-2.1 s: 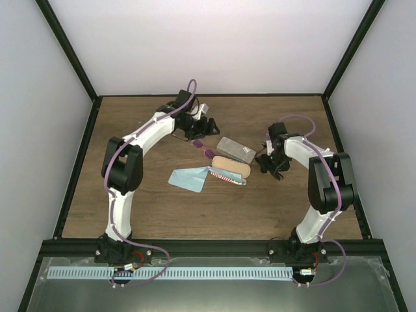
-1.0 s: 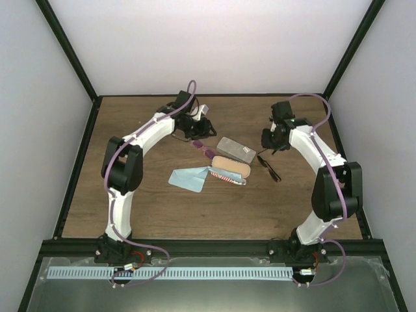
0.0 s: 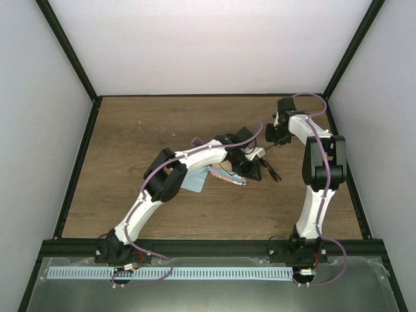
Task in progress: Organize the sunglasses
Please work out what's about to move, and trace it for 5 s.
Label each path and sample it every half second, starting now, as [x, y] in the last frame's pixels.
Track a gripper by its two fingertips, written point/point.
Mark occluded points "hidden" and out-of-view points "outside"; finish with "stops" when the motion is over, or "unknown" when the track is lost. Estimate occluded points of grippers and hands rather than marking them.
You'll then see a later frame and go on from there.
black sunglasses: [269, 167] [271, 167] [271, 167] [271, 167] [270, 170] [269, 171] [268, 172] [266, 175] stops
left gripper: [259, 181]/[262, 177] [264, 179]/[267, 175] [263, 179]/[266, 175] [264, 179]/[267, 175] [265, 178]/[268, 173] [265, 175]/[268, 170] [262, 162]/[265, 159] [235, 169]/[238, 165] [210, 180]/[214, 176] [204, 180]/[208, 175] [205, 178]/[209, 174]
right gripper: [266, 138]/[270, 143] [264, 145]/[268, 151] [264, 150]/[269, 154] [269, 144]/[273, 150] [269, 155]/[273, 160] [268, 157]/[272, 163] [267, 161]/[271, 167] [265, 165]/[270, 171] [259, 171]/[267, 176] [257, 173]/[268, 177] [260, 173]/[268, 177]

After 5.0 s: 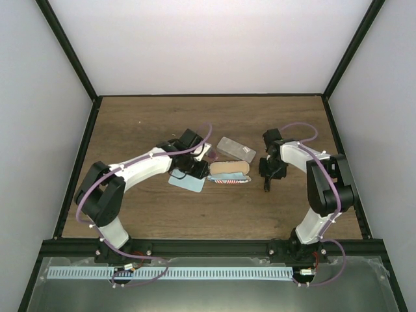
black sunglasses: [267, 177] [266, 174] [258, 166] [257, 167] [252, 173] [243, 177] [235, 180] [236, 181] [241, 181] stops
flag-patterned glasses case: [229, 172] [229, 172] [229, 172] [230, 172] [232, 175] [233, 179] [234, 181] [235, 181] [238, 179] stops
left gripper: [205, 178]/[209, 174] [209, 172]/[213, 168] [212, 162]/[216, 157] [211, 166]/[215, 162] [213, 175]/[217, 170] [216, 179]/[220, 174] [219, 181]/[223, 177] [219, 180]/[223, 175] [220, 179]/[225, 175] [225, 168]/[229, 164] [225, 171]/[229, 167]
right gripper: [261, 174]/[268, 177] [261, 170]/[267, 173] [255, 159]/[258, 164] [254, 160]/[257, 165] [248, 166]/[251, 170] [240, 165]/[243, 169] [233, 163]/[237, 168] [230, 171]/[235, 177] [234, 172]/[240, 178] [241, 171]/[245, 177] [245, 170]/[249, 177]

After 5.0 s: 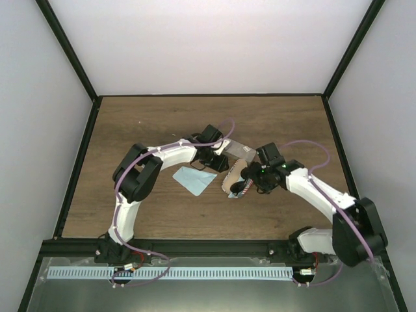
flag-patterned glasses case: [239, 178] [240, 178] [241, 179] [241, 179] [242, 179] [240, 179] [242, 174] [262, 161] [270, 161] [275, 161] [275, 161]
left gripper: [225, 172]/[229, 168] [227, 173]/[231, 169] [230, 174]/[234, 170] [232, 175]/[235, 171] [232, 175]/[236, 171] [234, 176]/[237, 172] [231, 170]/[234, 167] [222, 156]/[226, 153] [220, 153]/[222, 150] [218, 151]/[220, 148] [217, 151]/[220, 148]
right gripper: [245, 170]/[249, 177] [242, 168]/[249, 178] [240, 166]/[249, 178] [239, 165]/[249, 179] [239, 166]/[248, 178] [238, 168]/[245, 175] [242, 164]/[248, 171] [265, 152]/[271, 160] [272, 153]/[279, 162] [277, 154]/[285, 163] [278, 155]/[284, 164]

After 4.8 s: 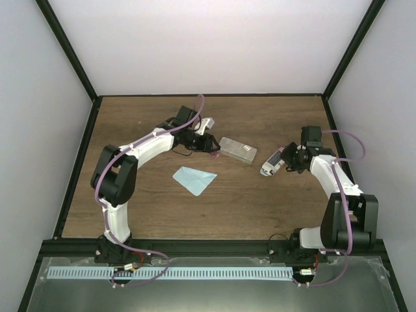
grey case with green lining: [237, 150] [237, 150] [237, 150] [237, 150] [231, 157] [226, 163] [226, 163] [227, 163] [230, 163] [228, 157] [223, 152]
left gripper: [218, 151]/[220, 148] [216, 151]/[218, 148] [213, 149]/[215, 145] [208, 150]/[210, 145] [205, 151]/[207, 146] [201, 150]/[203, 144] [199, 148]/[200, 142] [200, 149]/[201, 143] [200, 150]/[201, 143] [202, 146]/[203, 141] [206, 131]/[208, 128]
right gripper: [281, 154]/[287, 163] [272, 156]/[280, 166] [273, 153]/[281, 163] [257, 137]/[268, 148] [241, 138]/[255, 146] [223, 147]/[241, 153] [211, 159]/[232, 162] [215, 161]/[235, 163] [218, 163]/[237, 165] [218, 157]/[230, 161] [217, 151]/[222, 155]

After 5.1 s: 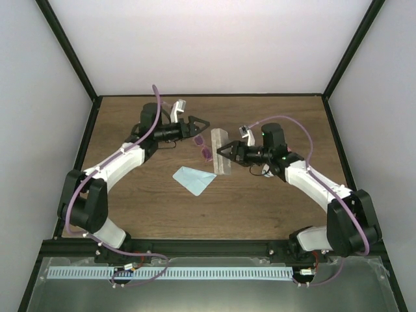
grey case with green lining: [221, 151] [218, 143] [216, 137] [215, 133] [215, 129] [216, 125] [216, 122] [216, 120] [218, 117] [220, 116] [222, 115]
left gripper: [208, 127]/[210, 123] [208, 124]/[209, 121] [209, 124]/[211, 120] [212, 125]/[213, 121] [212, 119]/[213, 116] [211, 115]/[213, 112] [210, 113]/[212, 109] [209, 110]/[210, 107] [210, 107]/[211, 104] [212, 104]/[214, 100] [213, 103]/[214, 100]
right gripper: [217, 150]/[220, 153] [217, 142]/[219, 146] [216, 136]/[219, 140] [215, 133]/[218, 136] [217, 128]/[220, 131] [219, 124]/[222, 128] [220, 120]/[223, 124] [222, 117]/[224, 121] [224, 114]/[226, 118] [226, 112]/[228, 116] [228, 111]/[230, 115]

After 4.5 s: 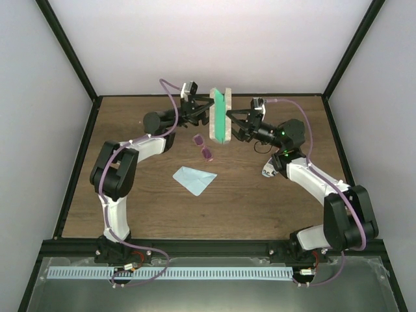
grey case with green lining: [220, 116] [222, 115] [223, 115] [224, 114] [234, 104] [236, 110] [225, 150] [228, 171] [232, 171] [239, 168] [239, 168]
left gripper: [213, 103]/[214, 100] [213, 103]/[214, 100] [214, 103]/[215, 99] [213, 101]/[215, 98] [204, 98]/[201, 92] [188, 96]/[182, 87] [179, 103]/[176, 93] [178, 111]/[180, 101] [178, 113]/[181, 103] [177, 118]/[181, 108] [174, 125]/[181, 115]
right gripper: [226, 112]/[228, 116] [228, 111]/[230, 114] [230, 109]/[232, 113] [233, 107]/[234, 111] [246, 102]/[246, 106] [247, 108]/[245, 112] [224, 138]/[227, 142] [226, 159]/[231, 163] [230, 158]/[236, 162] [225, 151]/[235, 156] [207, 149]/[214, 155]

